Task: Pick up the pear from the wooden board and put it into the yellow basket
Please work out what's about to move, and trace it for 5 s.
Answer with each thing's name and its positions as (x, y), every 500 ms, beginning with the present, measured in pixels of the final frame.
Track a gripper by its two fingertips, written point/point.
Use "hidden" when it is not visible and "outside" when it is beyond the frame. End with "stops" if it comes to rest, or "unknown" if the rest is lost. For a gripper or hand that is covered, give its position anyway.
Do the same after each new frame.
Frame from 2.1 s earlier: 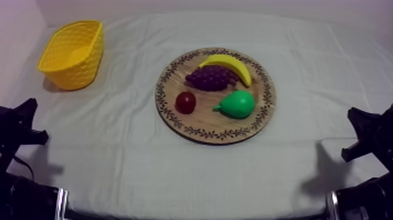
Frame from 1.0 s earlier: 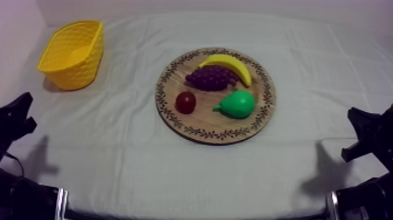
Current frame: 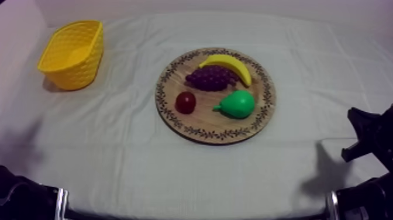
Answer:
green toy pear: (236, 104) (236, 104) (236, 104) (236, 104) (236, 104) (236, 104) (236, 104) (236, 105) (236, 105) (236, 106) (229, 92)
robot's left gripper: (13, 2)/(13, 2) outside outside (182, 41)/(182, 41) (211, 56)/(215, 66) (212, 50)/(231, 93) (221, 71)/(238, 112) (231, 87)/(244, 125) (236, 91)/(248, 128) (236, 95)/(246, 125) (235, 96)/(244, 121)

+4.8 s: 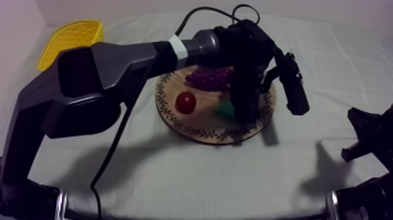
green toy pear: (236, 106) (218, 71) (200, 36) hidden hidden hidden (80, 40) (84, 49) (80, 50) stops
robot's left gripper: (236, 97)/(245, 123) (229, 83)/(241, 108) (195, 27)/(214, 51) outside outside (71, 19)/(91, 24) (69, 33)/(96, 39) (46, 14)/(78, 16) outside outside/(5, 2) outside

